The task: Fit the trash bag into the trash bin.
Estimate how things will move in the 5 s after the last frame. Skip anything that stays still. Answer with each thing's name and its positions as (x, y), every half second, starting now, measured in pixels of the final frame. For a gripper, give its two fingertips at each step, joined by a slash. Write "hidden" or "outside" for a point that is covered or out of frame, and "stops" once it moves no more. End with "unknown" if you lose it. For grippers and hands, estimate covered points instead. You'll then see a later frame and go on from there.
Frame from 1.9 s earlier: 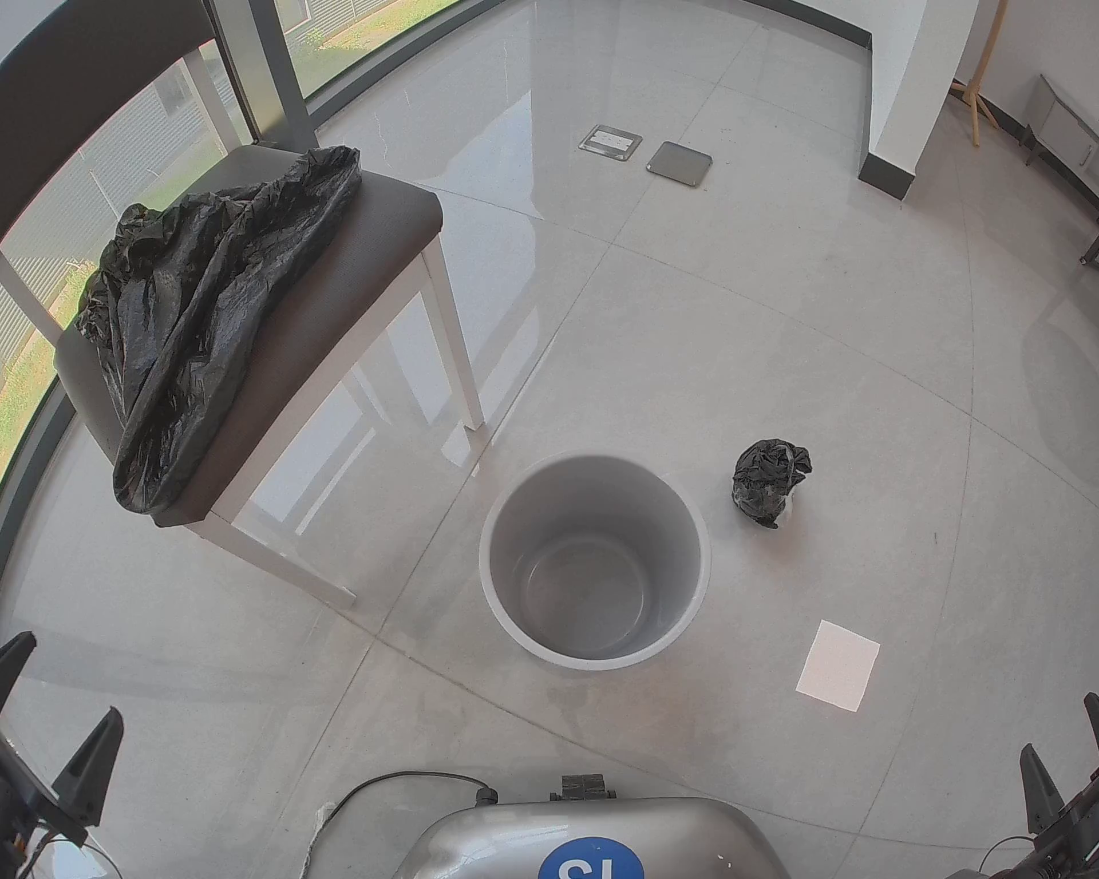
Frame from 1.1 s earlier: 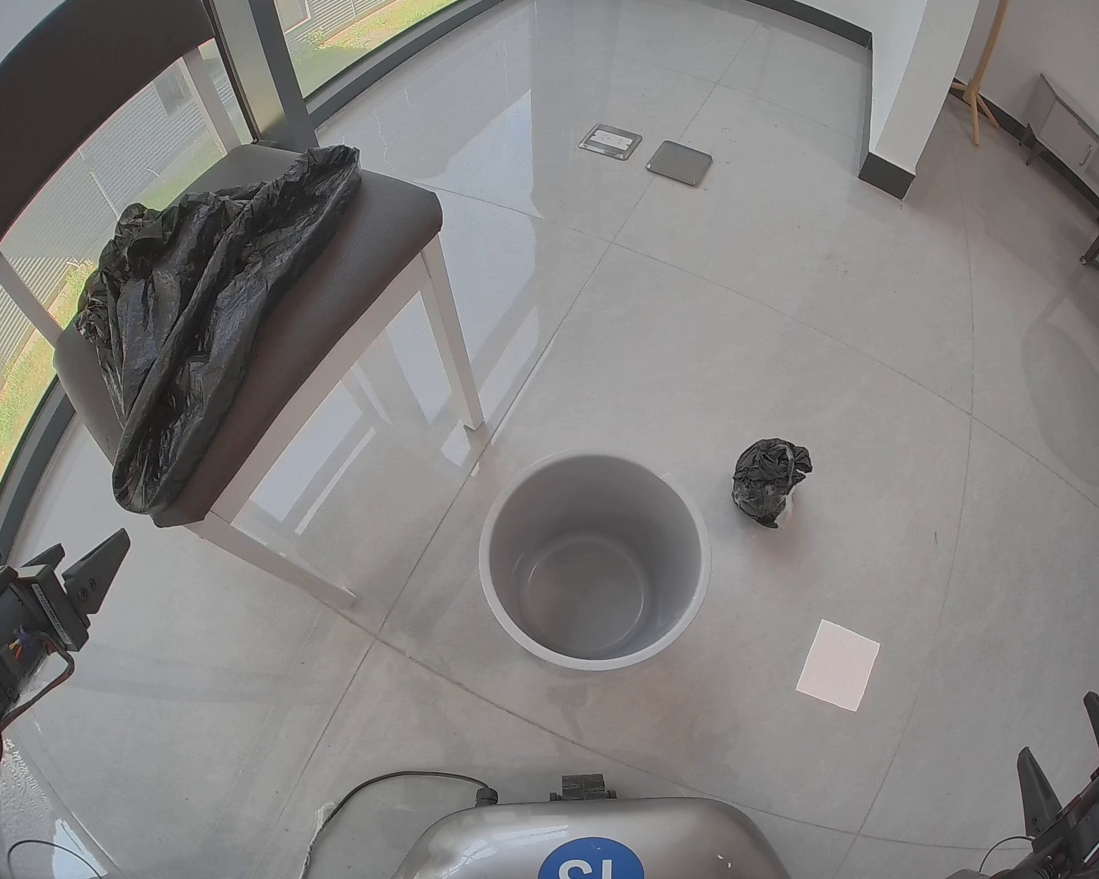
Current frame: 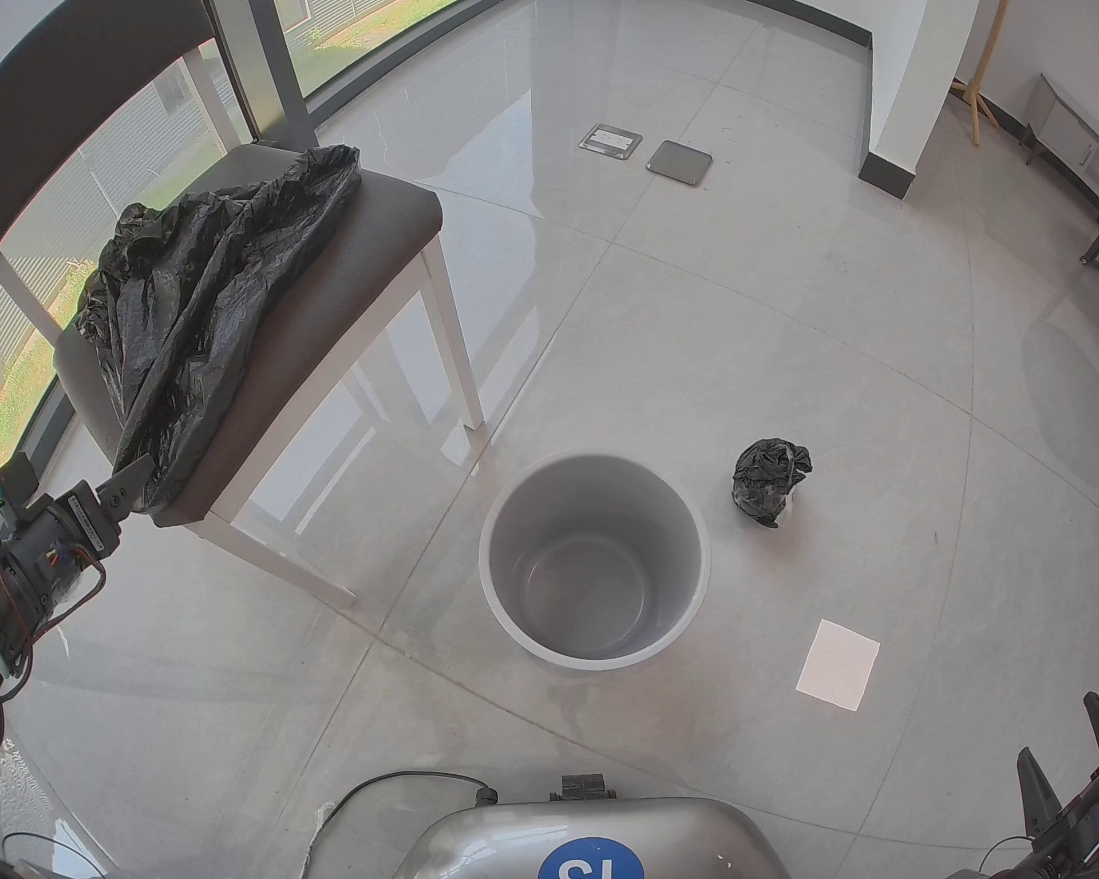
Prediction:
large black trash bag: (203, 300) (203, 300) (203, 300) (199, 309) (195, 340) (199, 361) (246, 363) (323, 380) (380, 428) (437, 477) (473, 491)
robot's left gripper: (91, 496)/(150, 464) (100, 488)/(158, 450) (126, 480)/(154, 461) (146, 478)/(150, 476) (131, 519)/(134, 518) (142, 496)/(146, 495) (187, 439)/(191, 440) (482, 447)/(491, 452) (498, 514)/(505, 522) (536, 387)/(544, 394) (578, 322)/(589, 329)
robot's right gripper: (1029, 746)/(1088, 697) (1029, 746)/(1089, 696) (1029, 747)/(1089, 696) (1029, 746)/(1089, 696) (1025, 752)/(1086, 697) (1024, 752)/(1086, 697) (1057, 730)/outside (1062, 641)/(1092, 600) (1043, 596)/(1075, 570) (988, 485)/(1024, 497) (914, 387)/(960, 426)

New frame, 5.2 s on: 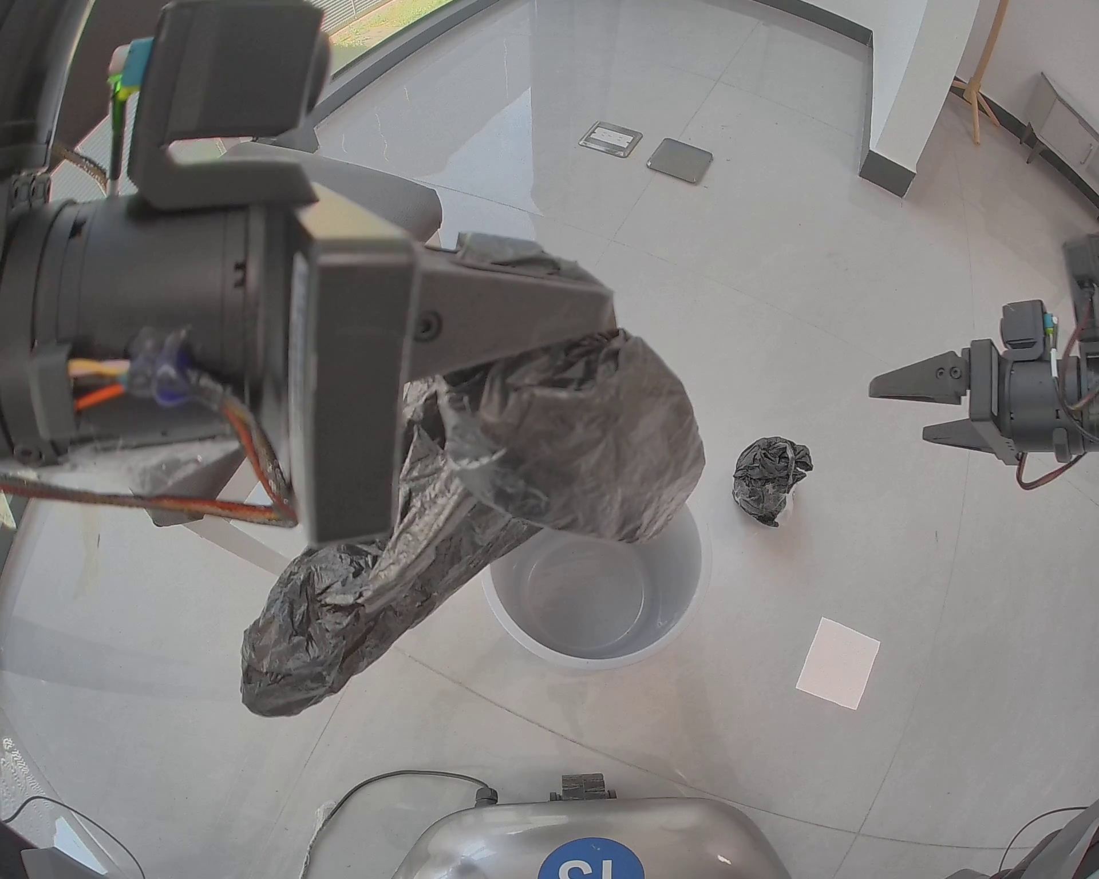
large black trash bag: (481, 488) (493, 501) (490, 486) (488, 470) (460, 450) (429, 426) (492, 454) (555, 483) (606, 499) (641, 498) (676, 497)
robot's left gripper: (597, 295)/(608, 302) (591, 313)/(602, 319) (619, 284)/(630, 289) (586, 243)/(596, 247) (553, 204)/(563, 207) (546, 186)/(555, 188) (548, 193)/(558, 194) (565, 232)/(575, 233) (636, 318)/(645, 321) (610, 367)/(617, 369) (593, 390)/(600, 392)
robot's right gripper: (872, 389)/(924, 433) (750, 366)/(813, 408) (649, 360)/(715, 403) (601, 465)/(674, 496) (593, 512)/(669, 537) (547, 521)/(627, 541) (578, 535)/(582, 536) (690, 544)/(693, 544) (838, 549)/(841, 548) (867, 505)/(869, 503) (858, 489)/(861, 487)

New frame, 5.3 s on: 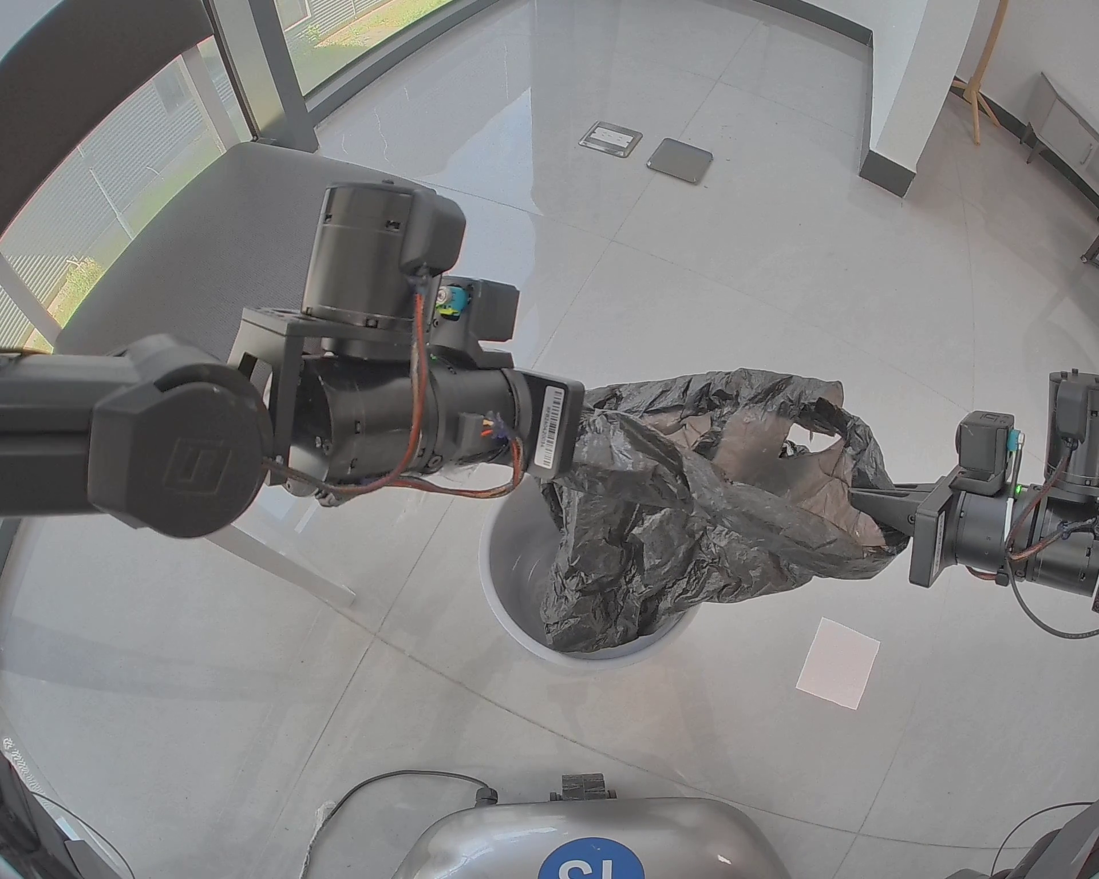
large black trash bag: (697, 496) (680, 496) (663, 495) (646, 497) (629, 509) (613, 521) (607, 530) (603, 537) (596, 545) (589, 553) (589, 557)
robot's left gripper: (566, 401)/(573, 402) (551, 418)/(557, 420) (559, 411)/(565, 412) (529, 445)/(534, 447) (524, 448)/(529, 449) (499, 504)/(504, 505) (491, 514)/(496, 516) (487, 521)/(492, 522) (473, 549)/(478, 550) (457, 575)/(461, 576) (416, 560)/(501, 595)
robot's right gripper: (852, 496)/(854, 494) (838, 513)/(841, 511) (803, 479)/(805, 477) (761, 489)/(764, 488) (732, 487)/(734, 486) (724, 556)/(726, 554) (702, 606)/(705, 604) (672, 626)/(720, 590) (674, 601)/(735, 557) (677, 587)/(738, 540) (679, 582)/(740, 535)

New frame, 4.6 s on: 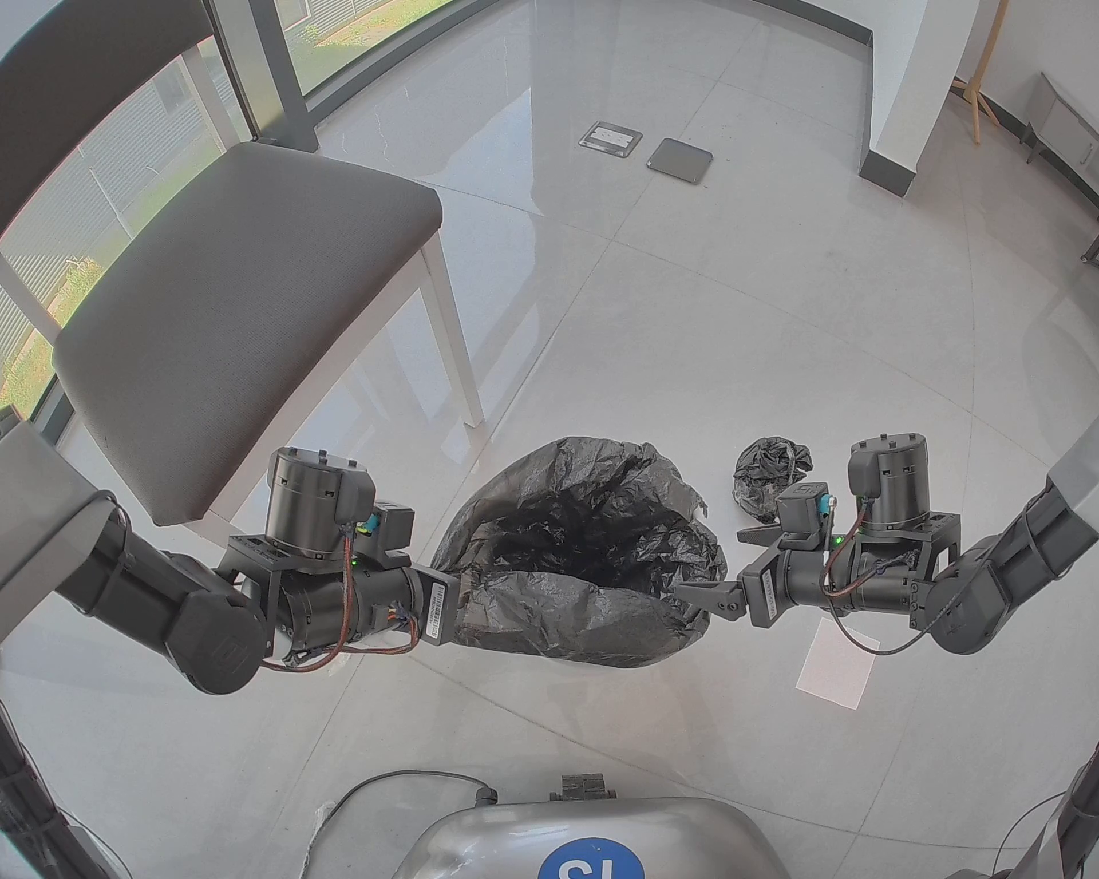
small bundled black bag: (769, 481) (769, 481) (769, 481) (769, 481) (769, 481) (769, 481) (769, 481) (769, 481) (770, 479) (766, 464) (754, 432)
robot's left gripper: (455, 576)/(460, 578) (415, 556)/(501, 592) (419, 528)/(507, 576) (407, 521)/(497, 571) (389, 480)/(483, 526) (372, 464)/(466, 507) (344, 465)/(437, 506) (337, 462)/(431, 501) (326, 458)/(419, 496) (325, 467)/(418, 506) (327, 498)/(418, 540)
robot's right gripper: (678, 586)/(739, 539) (681, 576)/(742, 530) (717, 545)/(778, 500) (767, 541)/(826, 493) (804, 500)/(859, 458) (771, 452)/(824, 415) (717, 458)/(769, 422) (739, 452)/(791, 418) (744, 461)/(789, 432) (765, 454)/(768, 452) (797, 404)/(800, 402)

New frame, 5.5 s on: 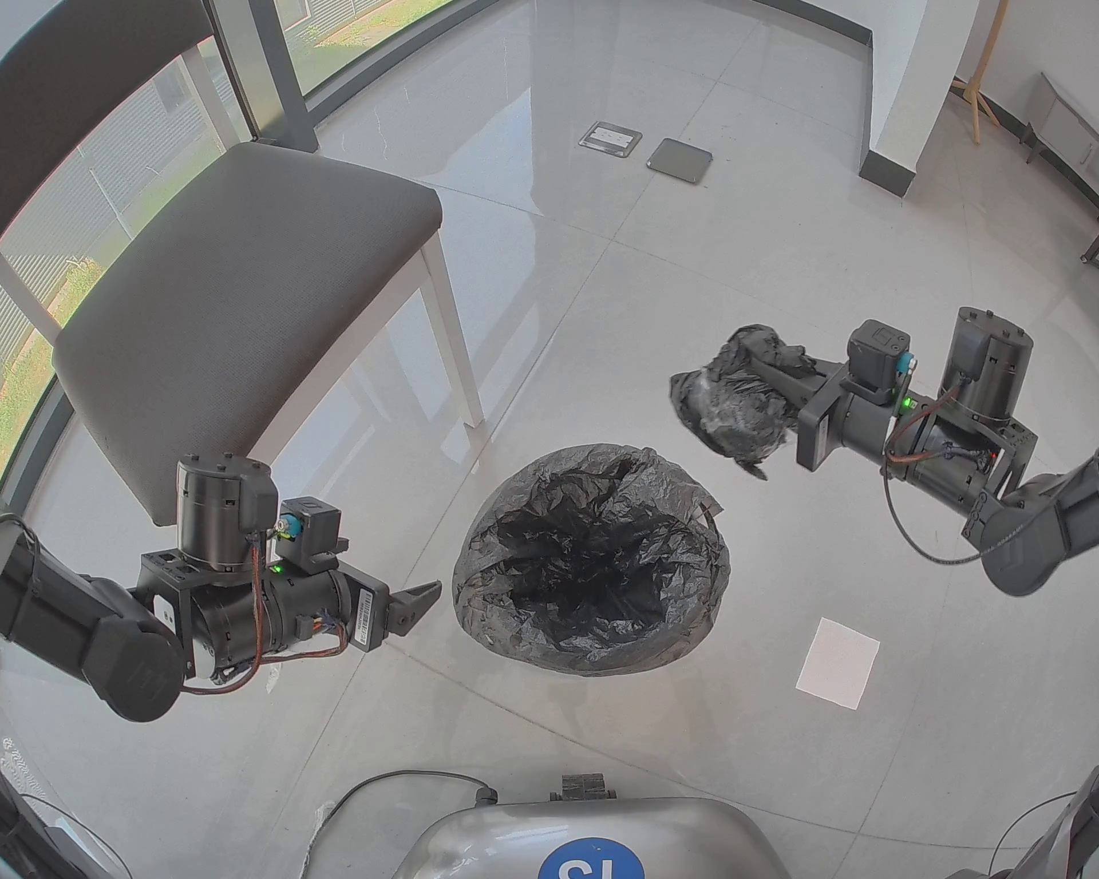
small bundled black bag: (742, 400) (630, 496) (596, 572) (598, 583) (600, 579) (603, 573) (598, 577) (594, 580) (591, 586) stops
robot's left gripper: (351, 545)/(438, 590) (350, 540)/(438, 585) (343, 532)/(432, 576) (339, 531)/(429, 576) (338, 538)/(427, 584) (333, 542)/(423, 590) (332, 545)/(421, 593) (324, 549)/(414, 599) (286, 574)/(375, 621) (182, 591)/(276, 650) (27, 566)/(113, 622)
robot's right gripper: (752, 361)/(756, 357) (629, 461)/(632, 457) (594, 545)/(597, 541) (592, 559)/(595, 556) (592, 547)/(596, 543) (596, 560)/(599, 557) (582, 561)/(609, 533) (567, 558)/(627, 492) (685, 591)/(750, 527) (881, 622)/(949, 558) (986, 699)/(1051, 630)

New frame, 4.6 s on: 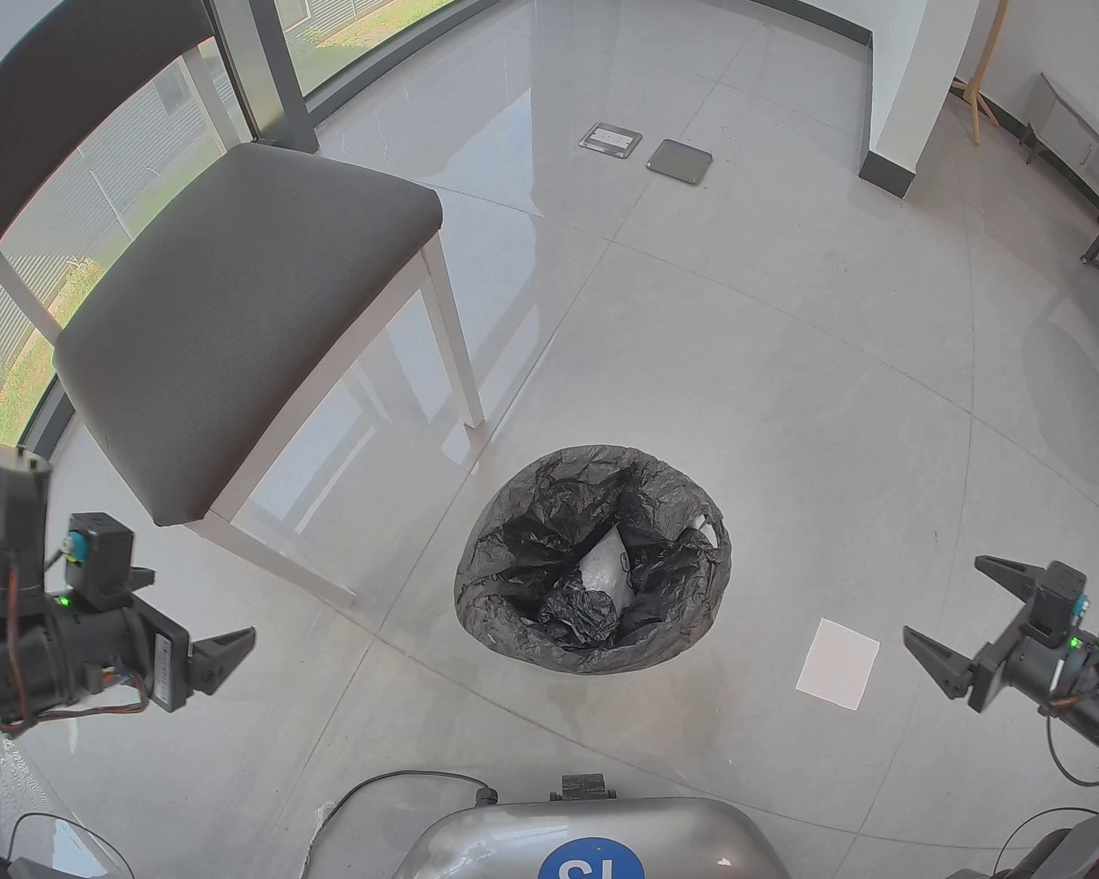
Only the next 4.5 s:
robot's left gripper: (154, 578)/(250, 638) outside/(71, 640) outside outside/(8, 700) (69, 738)/(151, 786) (57, 737)/(137, 779) stops
robot's right gripper: (908, 629)/(977, 565) (1000, 721)/(1064, 651) (1050, 730)/outside (1045, 731)/outside (1044, 733)/outside (1012, 777)/(1076, 698) (1039, 735)/(1098, 687) (1026, 750)/(1087, 698) stops

